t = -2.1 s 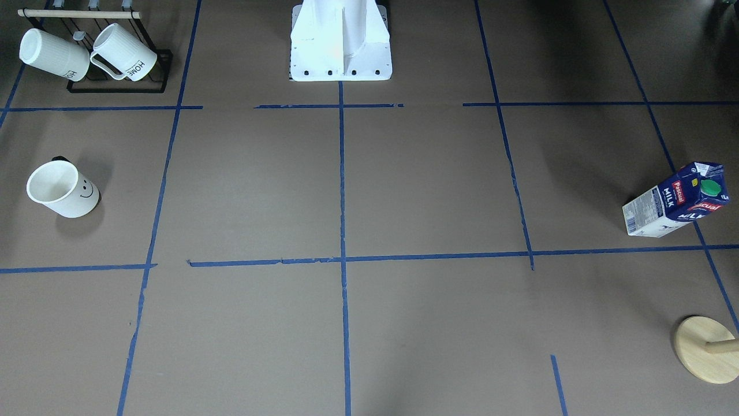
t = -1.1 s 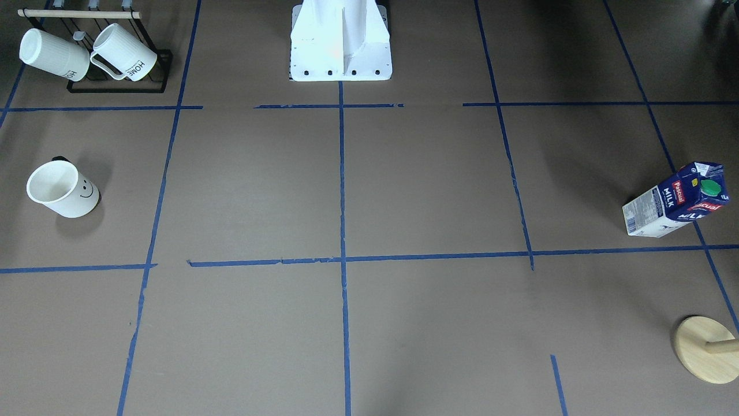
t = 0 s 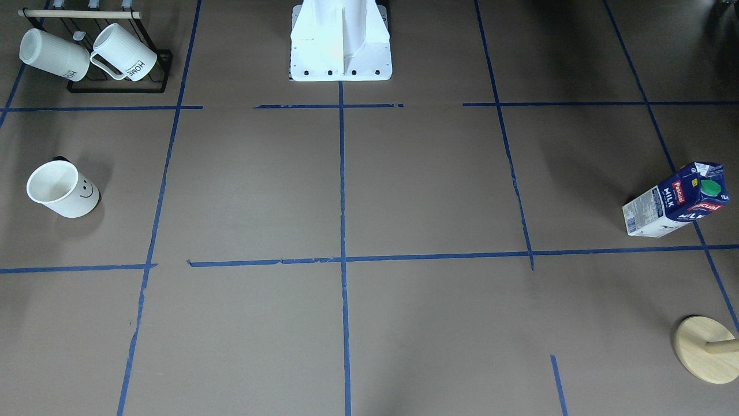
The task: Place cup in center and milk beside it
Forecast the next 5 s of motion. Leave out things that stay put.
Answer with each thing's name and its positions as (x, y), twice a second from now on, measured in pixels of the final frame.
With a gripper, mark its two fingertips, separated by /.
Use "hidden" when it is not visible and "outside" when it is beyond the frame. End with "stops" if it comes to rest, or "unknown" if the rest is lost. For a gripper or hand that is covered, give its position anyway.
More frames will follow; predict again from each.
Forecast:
white mug with black handle: (63, 188) (63, 188) (64, 189) (64, 189) (64, 190) (106, 194) (180, 201) (255, 207) (298, 211) (309, 212) (319, 213)
robot's right gripper: outside outside (41, 191)/outside (56, 194)/(15, 194) (51, 196)/(32, 196) (45, 192)/(42, 192) (70, 183)/(67, 183) (213, 190)/(210, 189) (295, 209)/(292, 208) (310, 206)/(307, 205) (310, 207)/(301, 203)

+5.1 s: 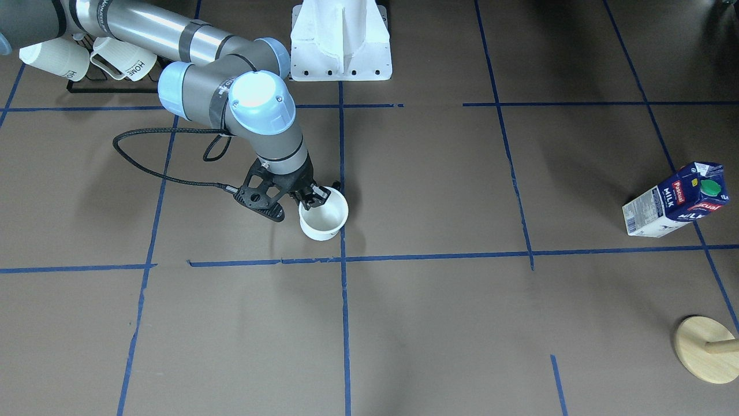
blue and white milk carton: (676, 200) (676, 200) (676, 200) (676, 200) (676, 200) (676, 200) (676, 200) (676, 195) (676, 188) (669, 181) (589, 177)
robot's left gripper: outside outside outside outside/(728, 145) outside/(711, 177) outside/(697, 186) (732, 191)/(689, 187) (720, 192)/(683, 188) (717, 191)/(697, 189) (710, 161)/(686, 160) (619, 148)/(595, 149)
robot's right gripper: (314, 209)/(295, 200) (319, 209)/(282, 193) (289, 211)/(247, 200) (240, 203)/(194, 198) (213, 192)/(164, 188) (206, 190)/(156, 187) (201, 192)/(152, 188) (198, 193)/(148, 189) (183, 191)/(133, 189) (137, 188)/(83, 189) (39, 177)/outside

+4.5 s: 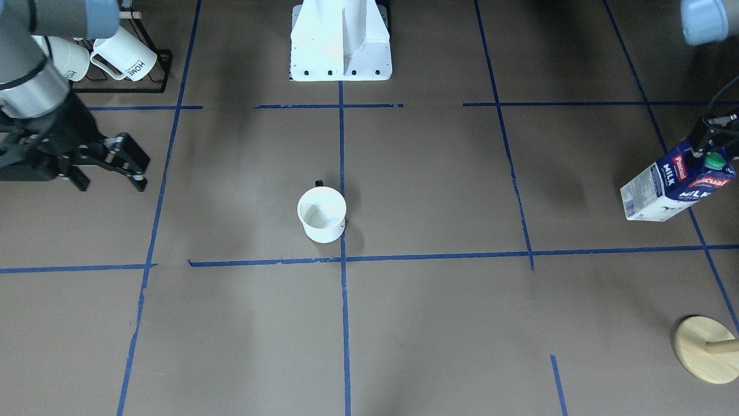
blue and white milk carton: (677, 181) (597, 177) (518, 173) (446, 176) (401, 185) (389, 190) (377, 196) (372, 200) stops
robot's left gripper: (713, 164)/(689, 163) (632, 149)/(608, 149) (525, 151)/(503, 152) (453, 167)/(431, 168) (407, 174)/(385, 175) (391, 188)/(370, 189) (390, 191)/(368, 191) (388, 199)/(364, 200) (400, 199)/(353, 200) (415, 185)/(365, 187) (506, 159)/(455, 156)
robot's right gripper: (144, 189)/(91, 189) (49, 178)/outside outside outside stops

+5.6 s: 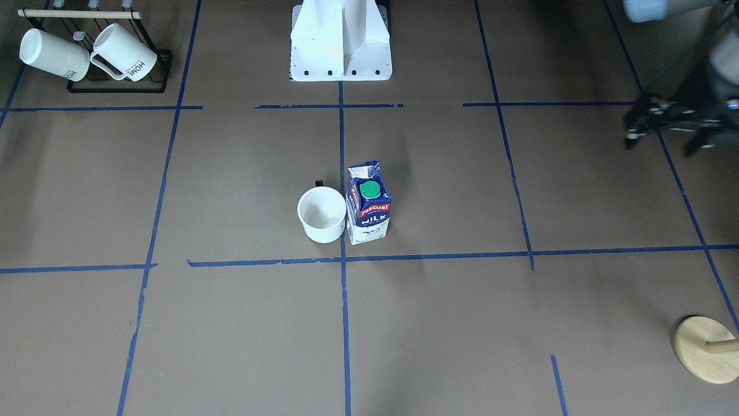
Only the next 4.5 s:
robot's left gripper: (675, 156)/(620, 150) outside outside outside outside outside outside outside stops

